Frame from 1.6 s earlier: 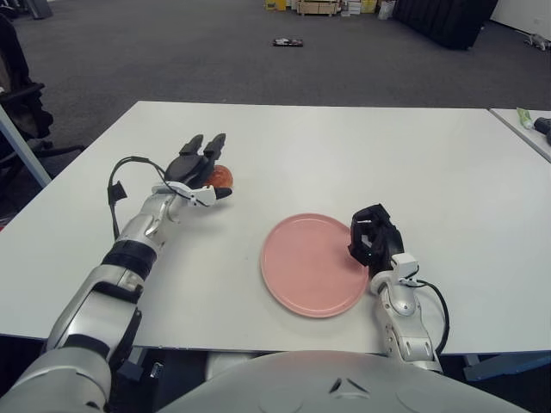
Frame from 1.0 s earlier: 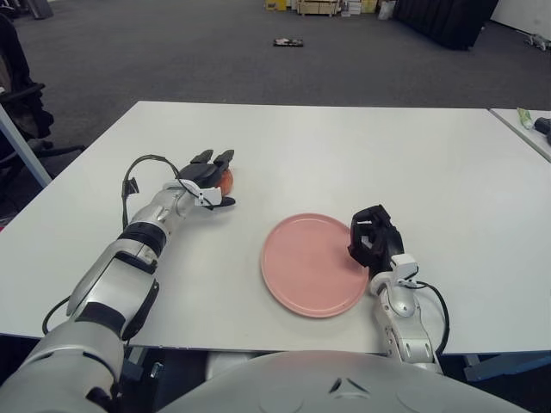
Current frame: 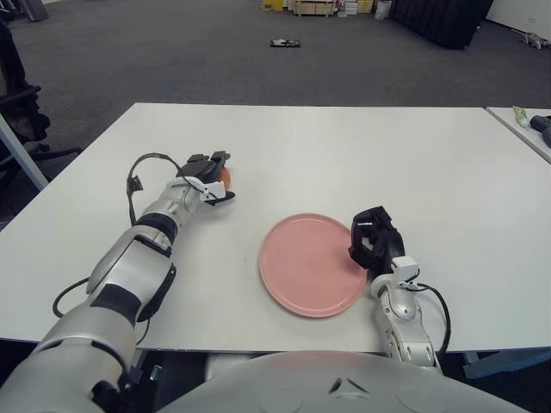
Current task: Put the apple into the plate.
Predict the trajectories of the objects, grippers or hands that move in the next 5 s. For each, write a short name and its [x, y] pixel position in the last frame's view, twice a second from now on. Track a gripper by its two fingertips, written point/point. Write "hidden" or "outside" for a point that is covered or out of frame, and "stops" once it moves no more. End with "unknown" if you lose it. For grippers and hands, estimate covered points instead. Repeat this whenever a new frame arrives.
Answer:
red apple: [215, 179] [214, 180] [213, 180] [212, 181] [211, 181] [212, 181] [220, 176] [237, 168] [254, 177] [277, 211] [290, 241]
left gripper: [234, 195]/[229, 157] [226, 200]/[228, 161] [218, 205]/[227, 165] [212, 209]/[226, 168] [212, 209]/[226, 169] [213, 207]/[227, 169] [219, 200]/[237, 164] [239, 185]/[257, 157] [255, 196]/[276, 172] [273, 231]/[300, 213] [281, 258]/[308, 250]

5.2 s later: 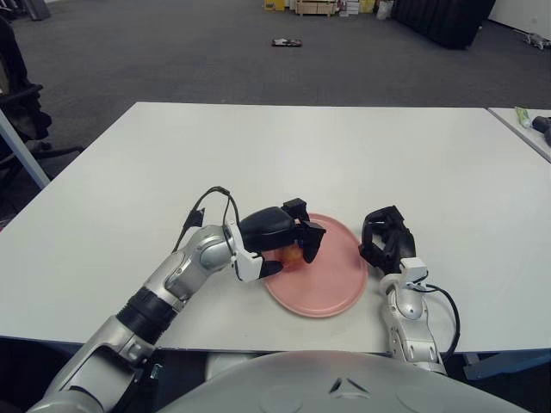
red apple: [293, 250] [298, 247] [302, 244] [301, 241] [297, 241] [304, 247] [313, 256] [313, 259] [311, 259] [311, 262] [308, 263]
left gripper: [282, 266]/[308, 262] [291, 264]/[315, 261] [298, 263]/[321, 259] [303, 266]/[326, 250] [295, 257]/[319, 214] [283, 235]/[272, 182] [267, 214]/[224, 157] [248, 213]/[226, 186] [241, 213]/[234, 203] [242, 213]/[239, 205] [246, 213]/[243, 206]
right gripper: [366, 225]/[367, 218] [367, 225]/[368, 218] [367, 225]/[368, 218] [366, 225]/[367, 218] [365, 225]/[365, 218] [362, 225]/[362, 218] [358, 224]/[359, 217] [350, 224]/[352, 218] [346, 223]/[348, 218] stops

